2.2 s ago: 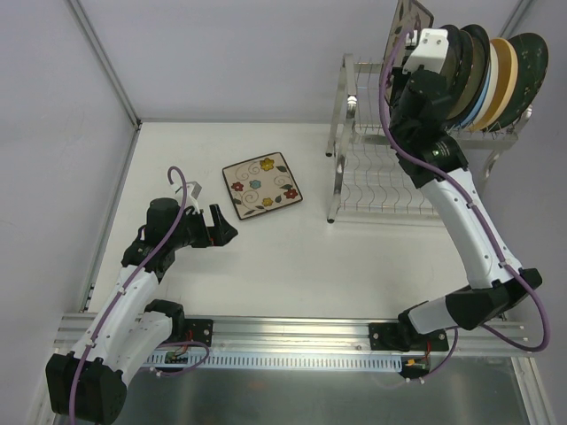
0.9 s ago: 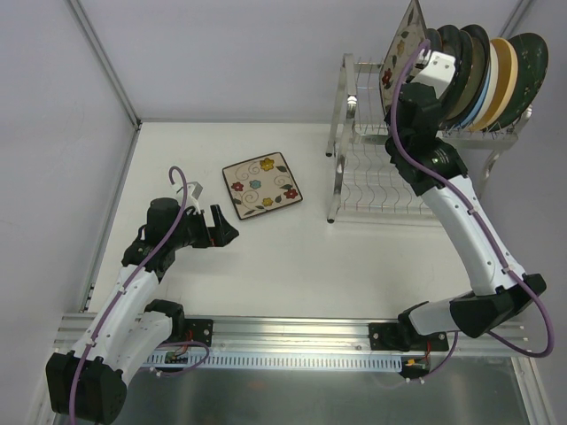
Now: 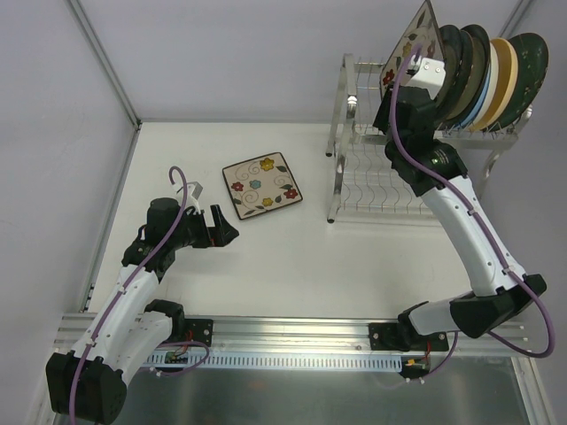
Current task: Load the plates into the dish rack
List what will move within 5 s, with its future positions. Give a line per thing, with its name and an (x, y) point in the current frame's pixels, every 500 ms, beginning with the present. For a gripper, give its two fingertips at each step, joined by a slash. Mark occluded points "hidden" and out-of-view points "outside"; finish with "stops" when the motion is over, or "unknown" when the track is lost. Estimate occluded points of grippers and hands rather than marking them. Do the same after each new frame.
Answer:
square floral plate: (262, 186) (262, 186) (262, 186) (262, 186) (262, 186) (262, 186) (264, 188) (269, 193) (264, 210) (256, 222) (257, 228)
robot's left gripper: (213, 232)/(237, 231) (213, 232)/(238, 231) (211, 234)/(236, 230) (208, 223)/(233, 213) (217, 212)/(237, 197) (229, 201)/(243, 186) (241, 195)/(250, 185) (246, 203)/(246, 202) (239, 215)/(240, 214) (232, 227)/(233, 226) (233, 232)/(234, 231)
robot's right gripper: (389, 107)/(407, 112) (381, 111)/(416, 117) (407, 130)/(449, 137) (402, 183)/(441, 183) (365, 216)/(395, 212) (356, 219)/(385, 213) (355, 220)/(383, 215) (349, 224)/(376, 219) (329, 234)/(351, 235) (312, 237)/(331, 243) (288, 248)/(308, 257)

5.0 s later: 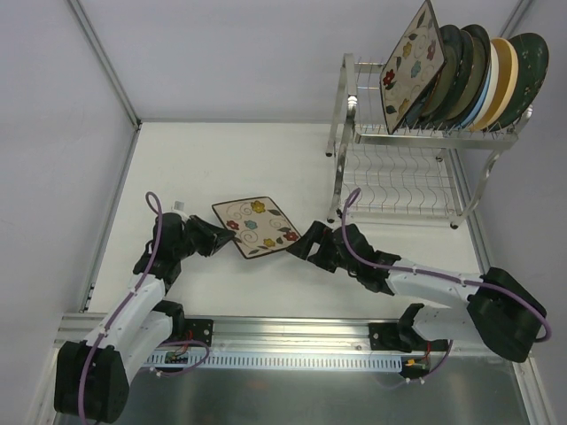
square floral plate: (257, 228) (252, 228) (251, 229) (255, 230) (259, 230) (264, 231) (276, 215) (292, 163) (310, 108) (327, 71) (352, 48)
robot's left gripper: (233, 232)/(234, 231) (231, 234)/(231, 233) (232, 239)/(233, 238) (236, 248)/(236, 247) (240, 257)/(240, 254) (244, 266)/(248, 252) (243, 266)/(249, 244) (238, 252)/(251, 234) (229, 232)/(252, 225) (213, 227)/(240, 225) (209, 228)/(237, 229)
robot's right gripper: (288, 248)/(308, 257) (263, 239)/(279, 252) (258, 240)/(270, 252) (265, 238)/(272, 246) (270, 237)/(272, 239) (280, 231)/(281, 232) (292, 215)/(295, 215) (301, 169)/(304, 168) (332, 110)/(336, 109) (354, 63)/(358, 61) (377, 39)/(381, 38)

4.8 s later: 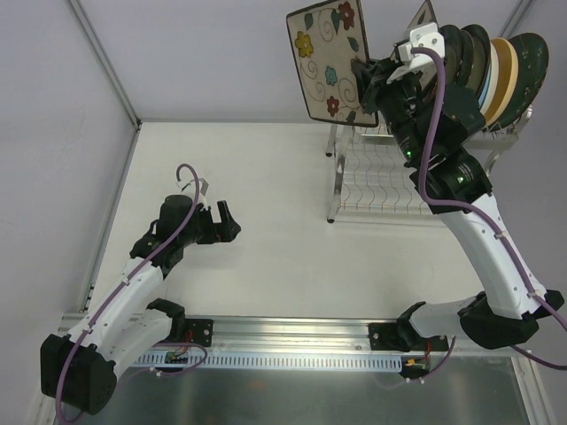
square floral plate: (332, 60) (373, 36) (394, 23) (398, 23) (398, 29) (394, 38) (394, 46) (394, 61) (392, 68) (391, 50) (390, 41)
robot's right gripper: (358, 59)/(361, 57) (402, 19)/(406, 19) (422, 2)/(426, 2) (422, 8)/(426, 8) (418, 18)/(422, 18) (406, 37)/(409, 37) (403, 48)/(406, 48) (408, 58)/(412, 58) (404, 72)/(407, 72) (404, 47)/(407, 47) (403, 39)/(406, 39)

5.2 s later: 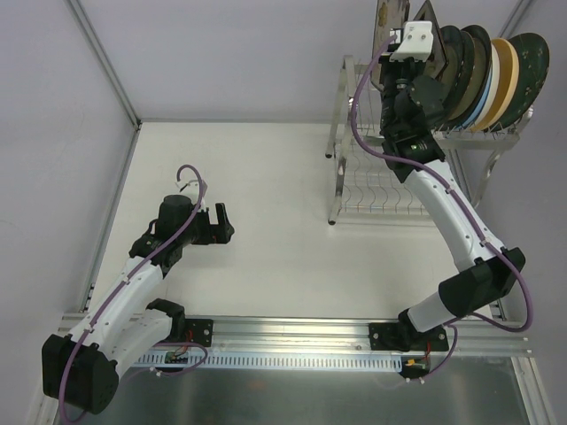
square floral plate: (390, 41) (391, 47) (393, 54) (391, 57) (389, 60) (391, 63) (394, 67) (397, 69) stops
robot's right gripper: (401, 39)/(405, 39) (400, 56)/(403, 56) (401, 62)/(405, 62) (387, 77)/(392, 76) (391, 73)/(396, 73) (394, 74)/(399, 75) (398, 82)/(403, 84) (395, 89)/(402, 91) (387, 90)/(402, 93) (376, 90)/(401, 94) (383, 95)/(403, 98)

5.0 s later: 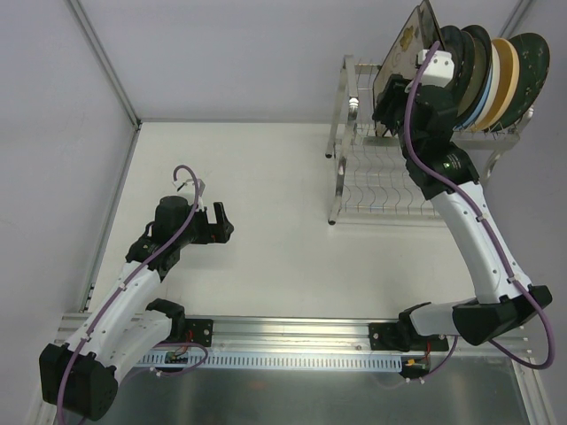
robot's left gripper: (203, 226)/(232, 226) (203, 225)/(232, 226) (203, 225)/(232, 226) (204, 225)/(232, 226) (203, 225)/(232, 225) (203, 224)/(232, 225) (200, 219)/(230, 220) (181, 214)/(213, 217) (158, 227)/(193, 228) (141, 241)/(176, 239) (140, 244)/(174, 239)
robot's right gripper: (383, 95)/(403, 98) (396, 94)/(402, 95) (378, 93)/(406, 96) (378, 94)/(411, 104) (389, 100)/(422, 114) (408, 111)/(443, 126) (427, 148)/(468, 157) (436, 202)/(479, 209) (448, 241)/(492, 248) (445, 264)/(489, 269) (444, 267)/(488, 272)

